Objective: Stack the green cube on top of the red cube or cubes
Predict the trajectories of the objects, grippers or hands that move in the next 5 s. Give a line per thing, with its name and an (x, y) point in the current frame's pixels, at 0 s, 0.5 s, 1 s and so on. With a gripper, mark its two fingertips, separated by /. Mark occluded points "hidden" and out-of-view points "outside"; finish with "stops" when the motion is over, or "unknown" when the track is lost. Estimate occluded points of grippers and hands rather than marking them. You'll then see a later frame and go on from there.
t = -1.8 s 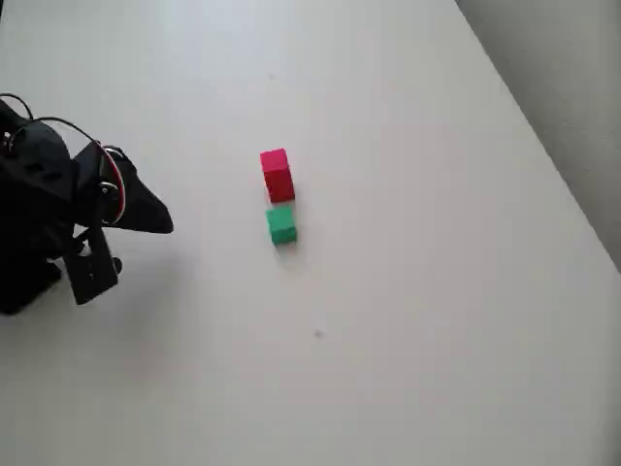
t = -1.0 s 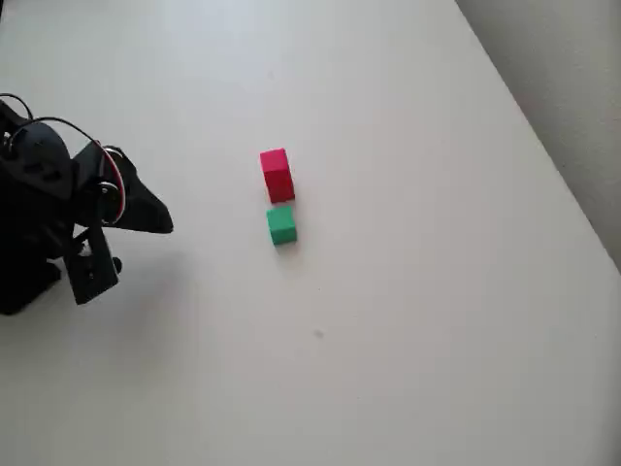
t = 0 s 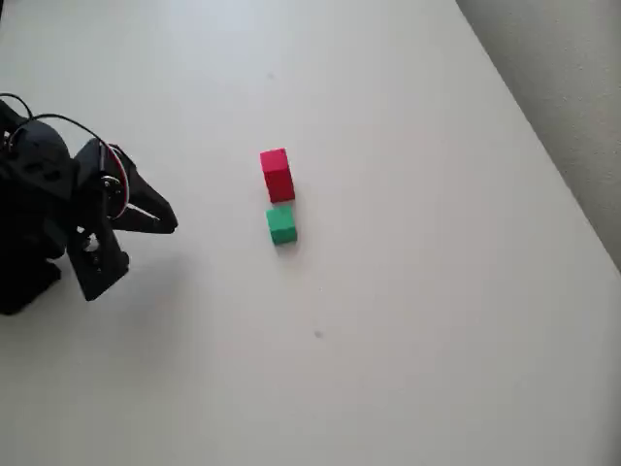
green cube: (281, 225) (281, 225) (281, 225) (281, 225) (281, 225) (280, 225) (276, 210) (270, 174) (268, 146) (270, 143) (272, 147)
black robot gripper: (177, 225)/(173, 231) (201, 192)/(177, 218) (243, 191)/(206, 215) (274, 205)/(232, 224) (300, 217)/(253, 231) (296, 221)/(259, 232) (290, 208)/(261, 216) (287, 173)/(255, 181) (285, 145)/(252, 152) (286, 140)/(254, 149) (291, 141)/(255, 151)

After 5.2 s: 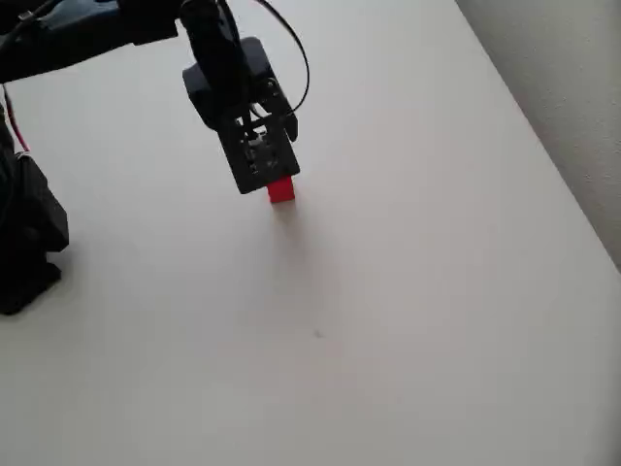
black robot gripper: (294, 140)/(255, 151) (305, 134)/(251, 150) (281, 89)/(228, 120) (222, 31)/(173, 75) (153, 4)/(118, 59) (153, 32)/(123, 82) (170, 73)/(143, 115) (188, 113)/(164, 148) (180, 168)/(170, 182) (173, 206)/(171, 210) (173, 217)/(171, 220)

